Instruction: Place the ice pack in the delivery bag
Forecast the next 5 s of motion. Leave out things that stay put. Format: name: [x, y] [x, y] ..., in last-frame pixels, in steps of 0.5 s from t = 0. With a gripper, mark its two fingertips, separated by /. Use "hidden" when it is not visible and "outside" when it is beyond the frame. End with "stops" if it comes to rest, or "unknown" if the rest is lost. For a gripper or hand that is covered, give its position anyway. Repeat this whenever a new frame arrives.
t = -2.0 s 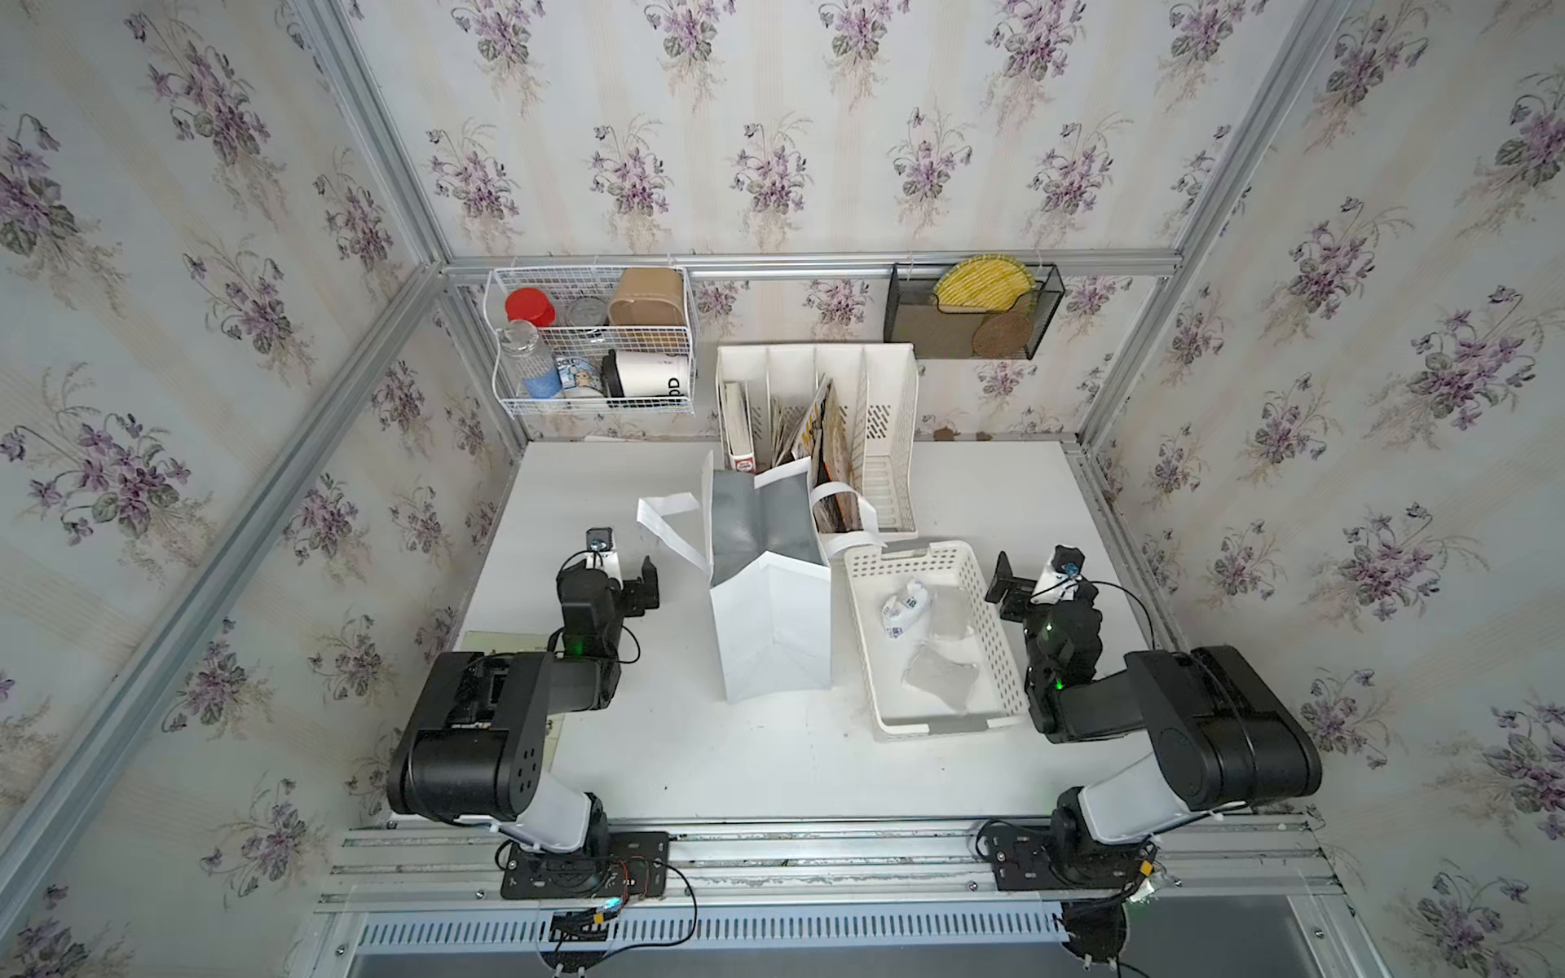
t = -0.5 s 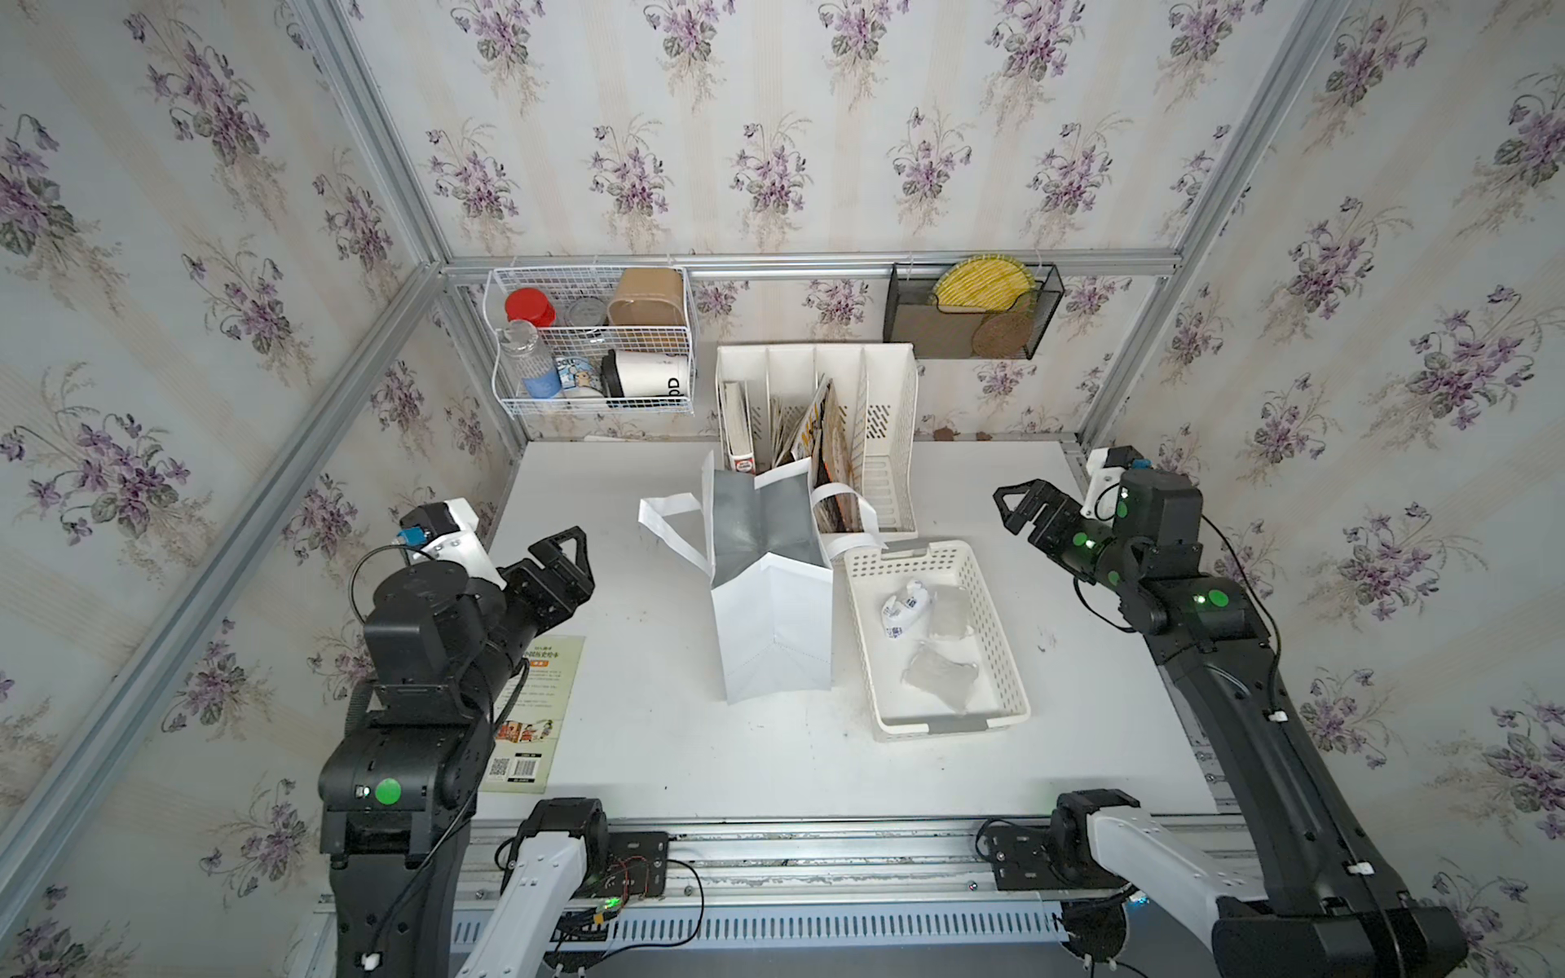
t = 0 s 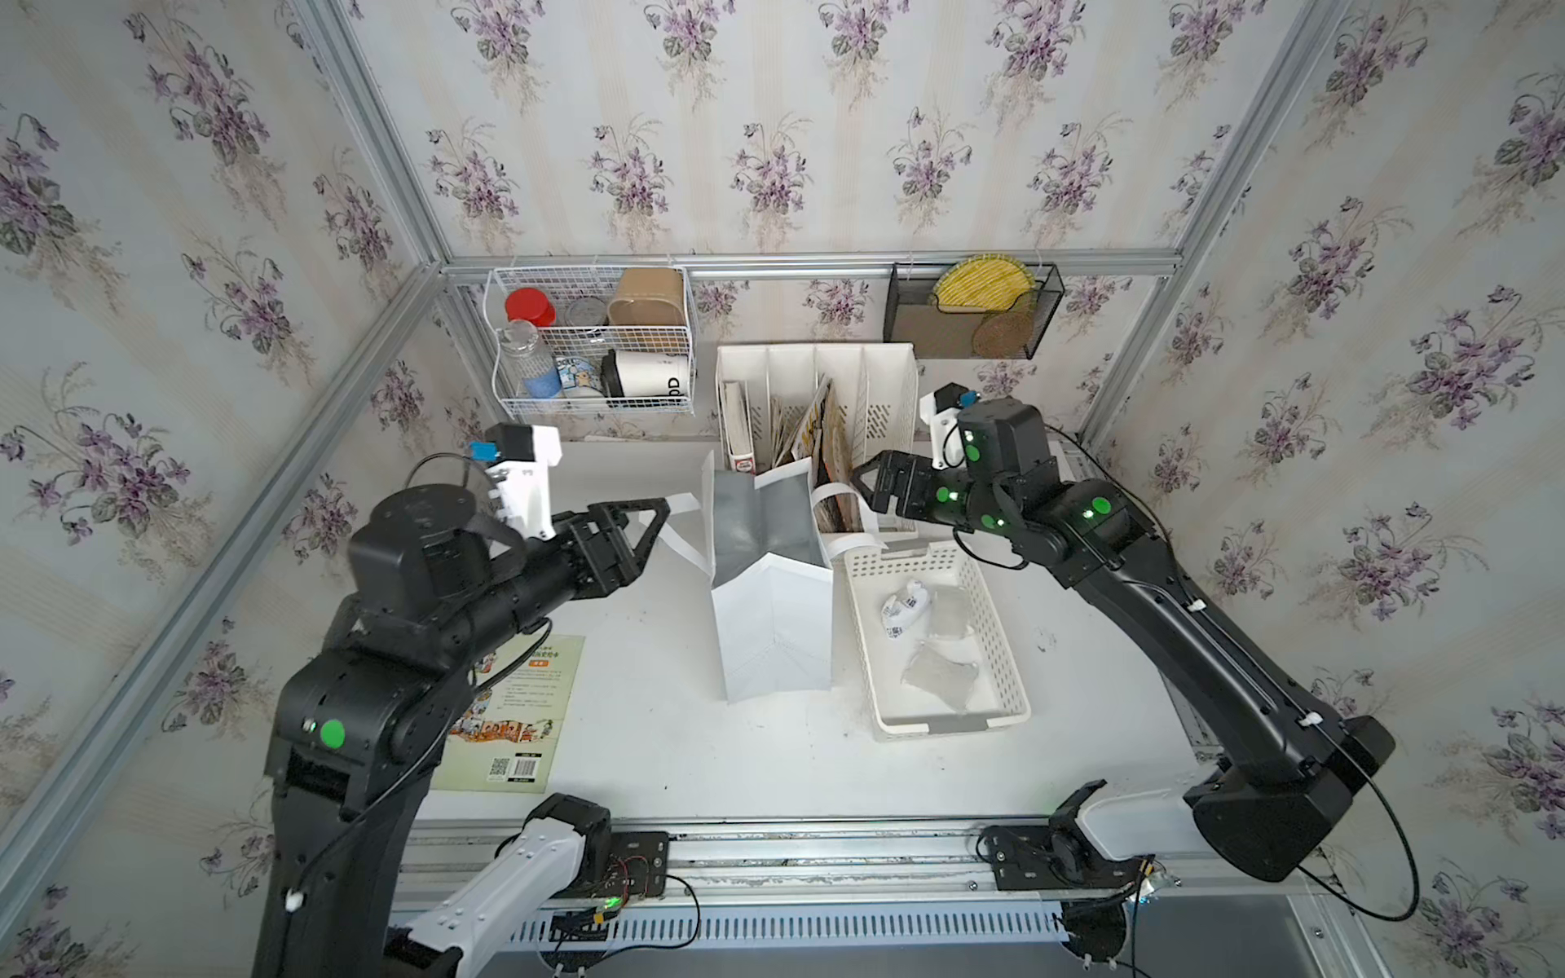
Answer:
white insulated delivery bag: [768, 582] [768, 582] [768, 582] [765, 604] [758, 614] [756, 614] [756, 613] [743, 615] [726, 631] stops
robot's left gripper: [630, 513]/[668, 504] [685, 512]/[735, 503] [685, 520]/[731, 510] [684, 573]/[706, 568] [674, 575]/[707, 565] [670, 558]/[714, 553] [689, 552]/[707, 550] [665, 539]/[667, 539] [674, 570]/[676, 570] [657, 557]/[659, 556] [646, 551]/[648, 550]
robot's right gripper: [853, 475]/[906, 485] [797, 483]/[850, 488] [788, 522]/[833, 523] [793, 591]/[830, 590] [788, 589]/[838, 590] [785, 566]/[840, 562] [806, 577]/[834, 574] [809, 586]/[818, 585] [793, 608]/[807, 607] [814, 563]/[877, 569] [930, 582]/[979, 617]

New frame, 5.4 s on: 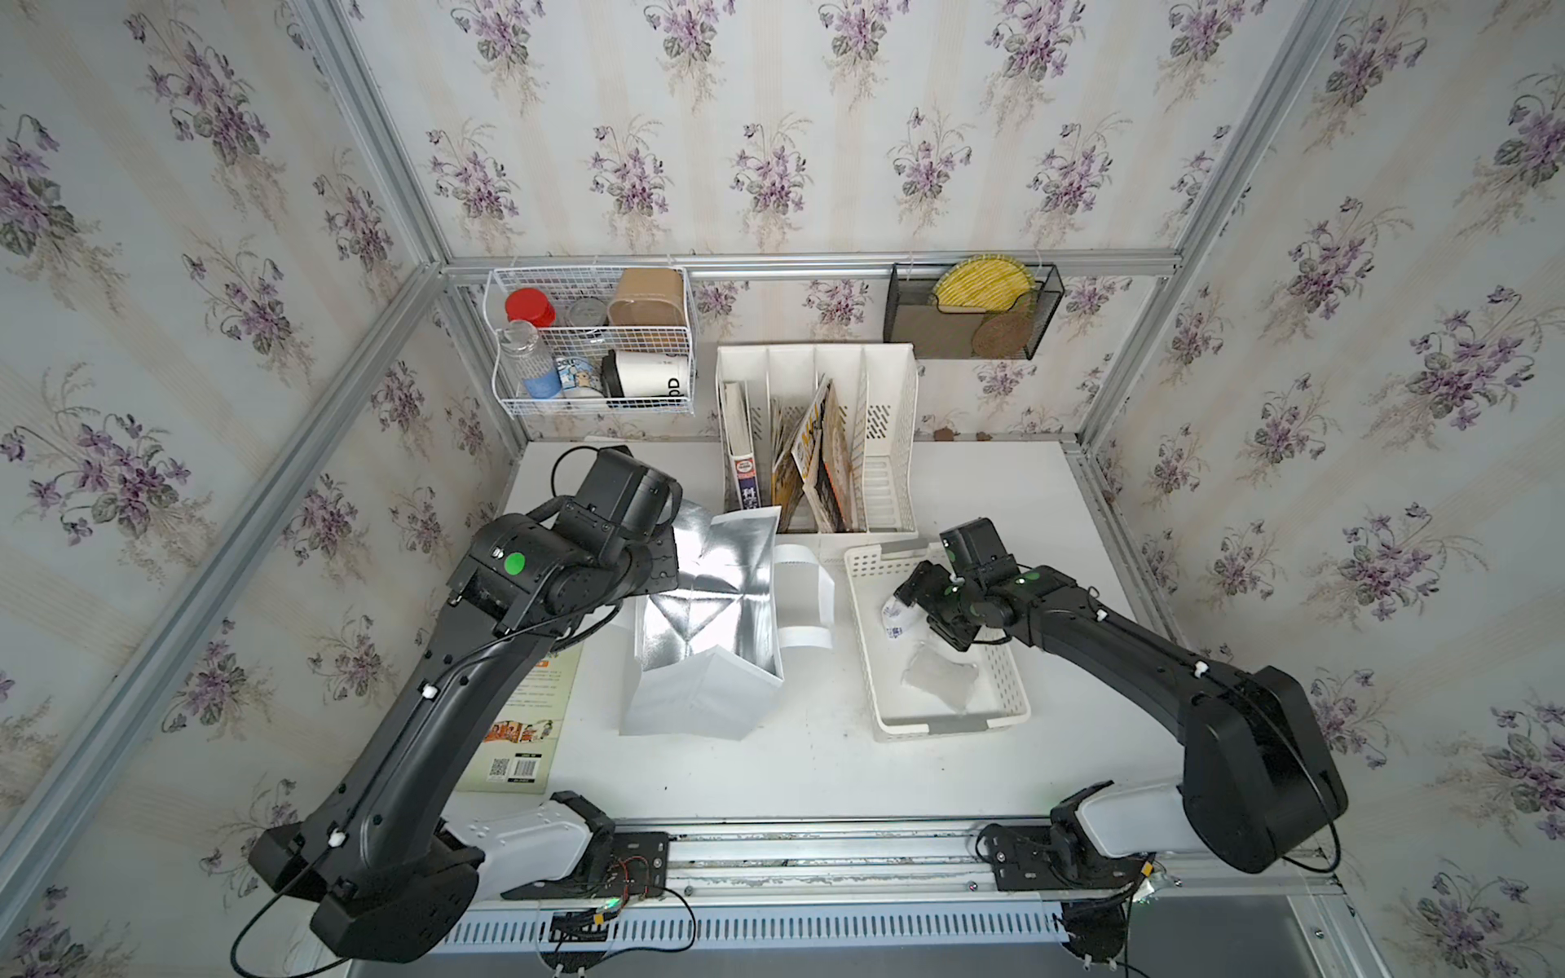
white insulated delivery bag: [712, 623] [699, 631] [707, 628] [710, 632] [726, 631] [741, 631] [745, 635] [748, 631] [744, 628] stops
blue-printed ice pack: [902, 606] [900, 614] [902, 614] [913, 577] [868, 560] [798, 565] [763, 581] [746, 610] hidden hidden hidden
robot's left gripper: [647, 557]/[649, 557] [647, 562]/[649, 562] [649, 564]/[651, 563] [656, 565]/[658, 565] [683, 567]/[685, 567] [705, 568]/[707, 567] stops
robot's right gripper: [898, 593]/[933, 624] [882, 599]/[911, 630] [891, 604]/[906, 621] [900, 587]/[910, 596] [878, 561]/[886, 559] [777, 589]/[790, 583] [746, 600]/[761, 595] [751, 613]/[768, 608] [750, 587]/[794, 574] [914, 518]/[966, 528] [924, 578]/[974, 584]

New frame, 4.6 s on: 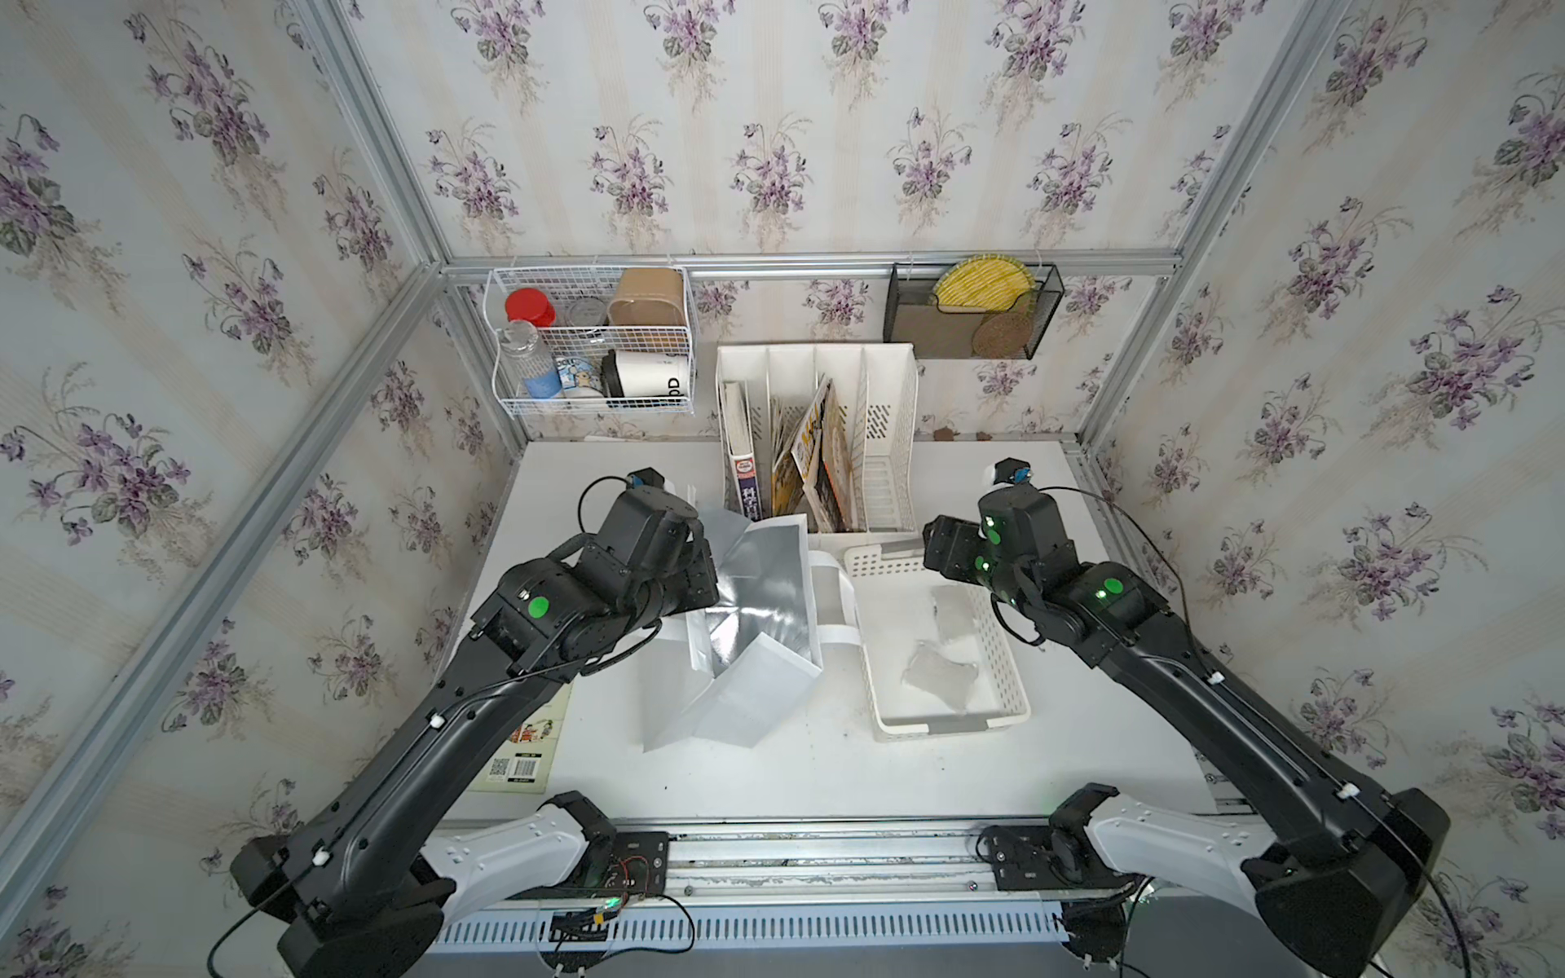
translucent ice pack: [951, 616] [951, 616] [951, 616] [951, 616] [951, 622] [907, 592] [852, 553] [797, 513] [767, 558] [737, 602] hidden
robot's right gripper: [925, 531]/[978, 542] [924, 582]/[974, 588] [927, 598]/[970, 603] [932, 605]/[975, 608] [926, 618]/[965, 623] [926, 617]/[947, 620] [924, 529]/[947, 533] [778, 536]/[801, 530] [735, 574]/[759, 564] [724, 593]/[762, 578] [770, 552]/[828, 535]

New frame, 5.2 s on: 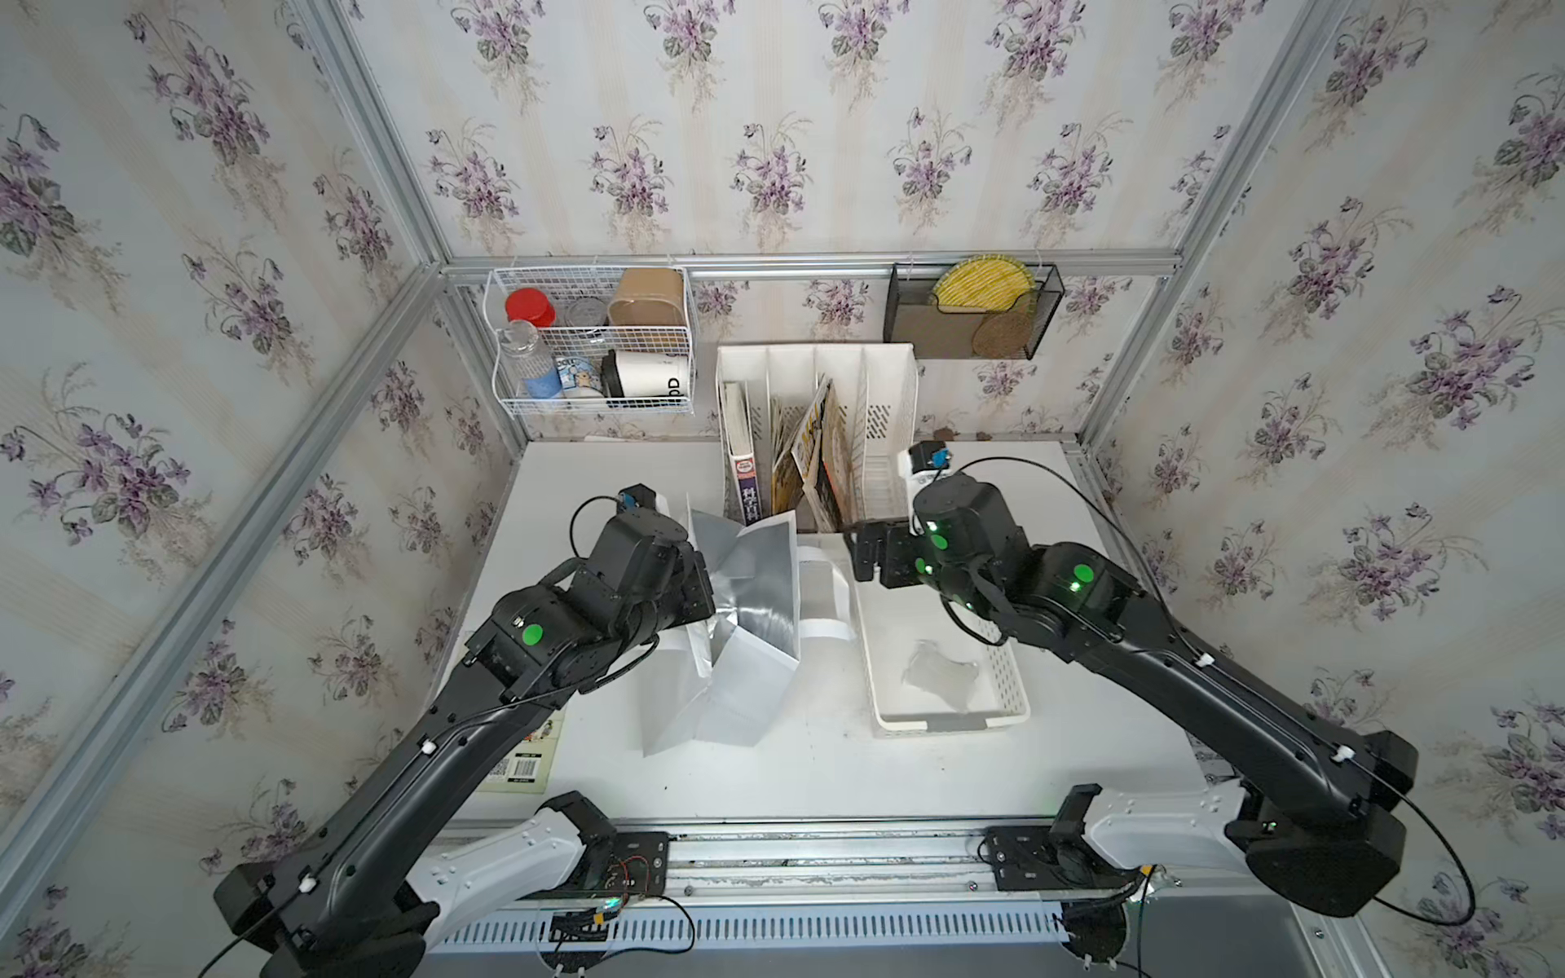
translucent ice pack: [939, 675] [939, 675] [931, 662] [921, 647] [912, 631] [914, 626] [923, 624] [931, 628] [928, 631] [927, 615] [919, 558]
robot's right gripper: [848, 533]/[914, 526] [930, 638]/[997, 639] [919, 680]/[977, 674] [913, 675]/[969, 668] [874, 610]/[928, 610] [886, 629]/[939, 612] [887, 619]/[937, 599] [903, 618]/[946, 614] [903, 631]/[939, 630] [912, 615]/[931, 615] [908, 558]/[926, 560]

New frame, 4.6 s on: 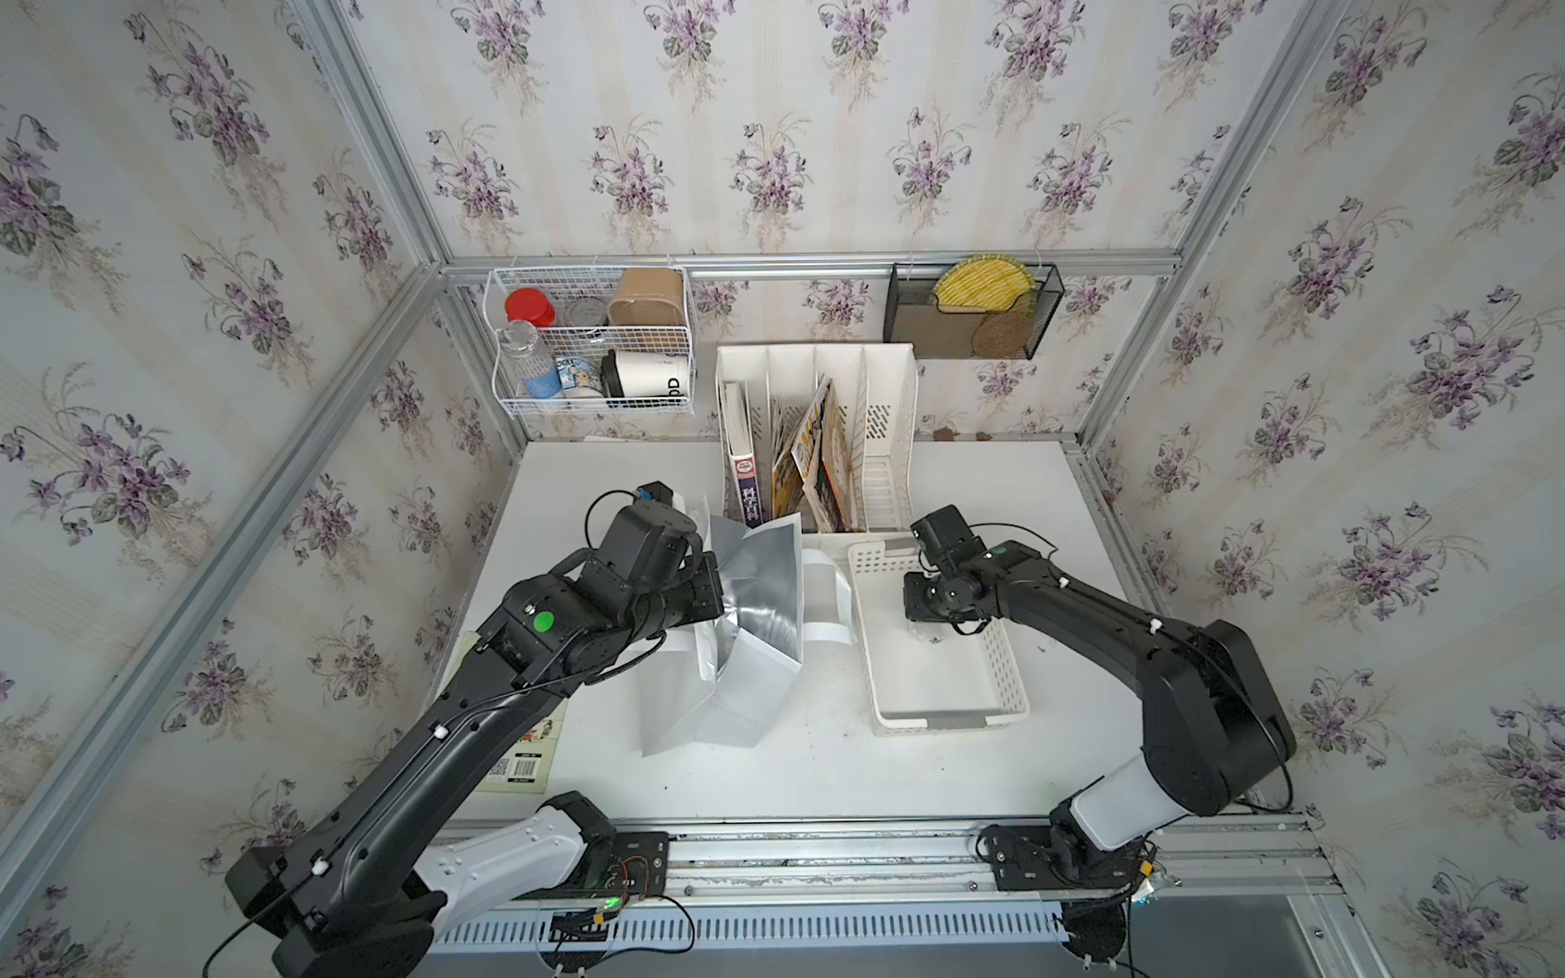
translucent ice pack: [927, 611] [917, 545] [816, 554] [756, 569] [751, 603] [756, 623] [766, 628] [779, 635] [773, 646] [772, 657] [768, 661]
robot's left gripper: [711, 579]/[713, 579] [711, 580]/[712, 580] [714, 581]/[716, 581] [708, 582]/[709, 581] [706, 582]/[708, 581] [704, 584]/[706, 583] [701, 581]/[702, 580] [712, 559]/[714, 559] [714, 559]/[717, 559] [669, 579]/[715, 587] [644, 620]/[682, 624]
robot's right gripper: [910, 605]/[929, 606] [903, 543]/[921, 544] [798, 552]/[813, 546] [742, 567]/[759, 560] [726, 572]/[772, 556] [785, 543]/[845, 532] [822, 562]/[824, 562] [828, 597]/[831, 596] [805, 607]/[822, 605] [799, 560]/[853, 537] [781, 576]/[824, 545]

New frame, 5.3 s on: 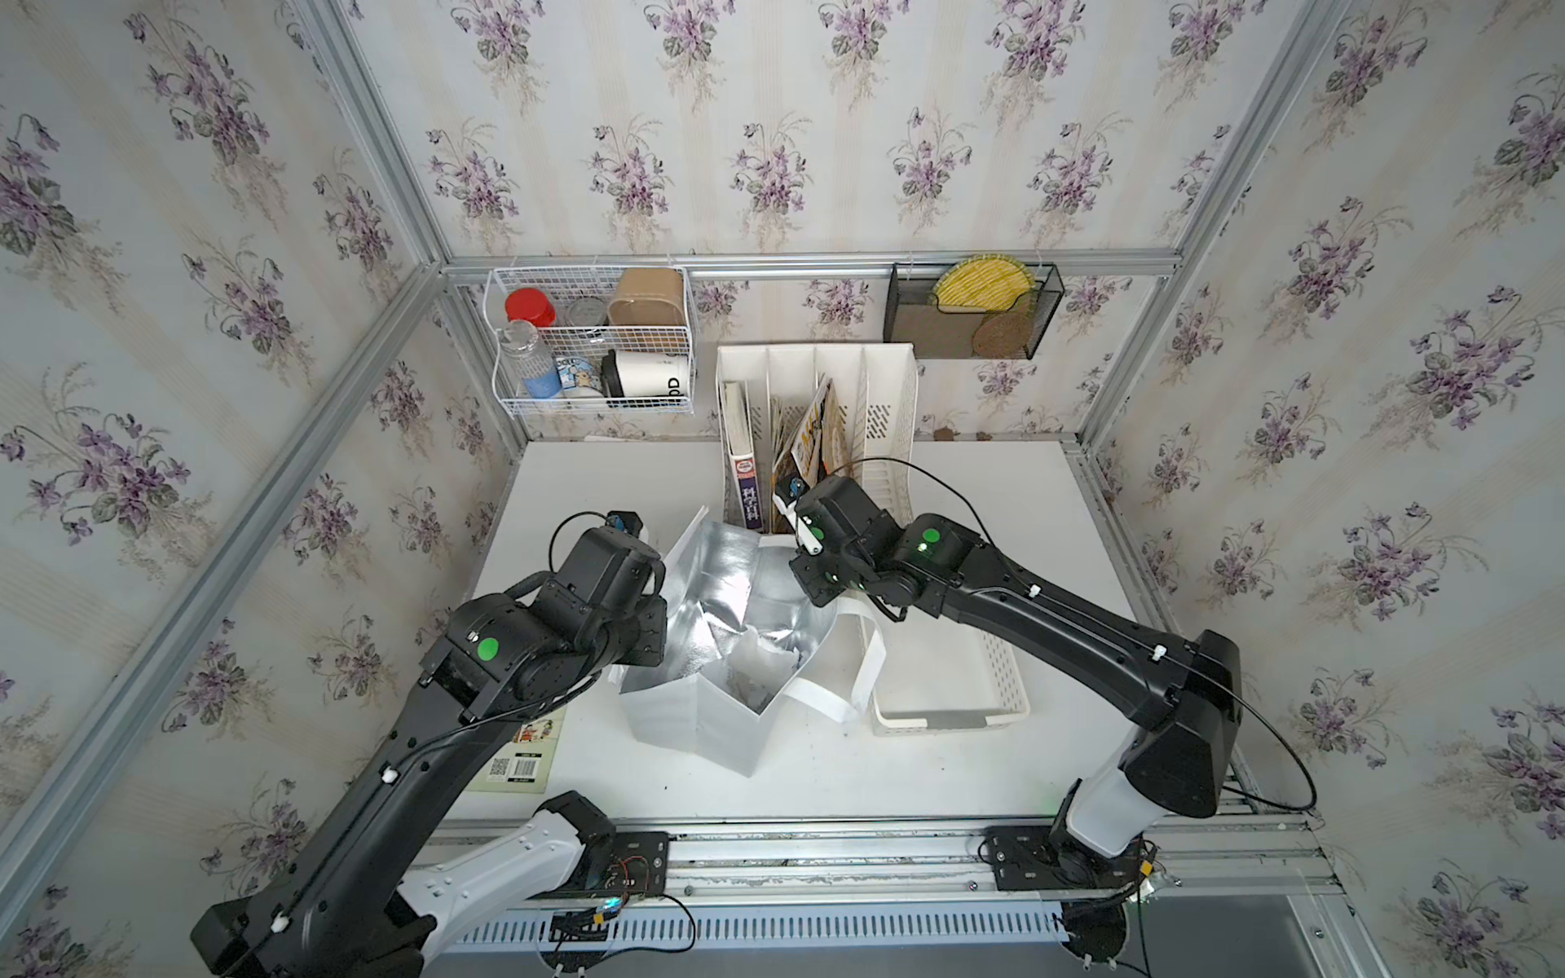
white insulated delivery bag: [739, 643] [756, 638] [765, 636] [773, 643] [775, 639] stops
translucent ice pack: [763, 663] [780, 663] [792, 670] [794, 672] [791, 671] stops
robot's left gripper: [639, 616]/[649, 617] [679, 554]/[681, 554] [699, 538]/[730, 544] [647, 588]/[695, 593] [647, 642]/[695, 638] [658, 593]/[703, 581] [647, 564]/[686, 549] [668, 560]/[705, 549] stops
robot's right gripper: [803, 558]/[811, 552] [827, 610]/[829, 609] [809, 590]/[842, 584] [790, 561]/[826, 552] [792, 542]/[826, 535] [813, 567]/[842, 562] [817, 582]/[843, 578] [821, 577]/[866, 569] [908, 560]/[976, 549] [891, 546]/[940, 533] [848, 532]/[872, 516]

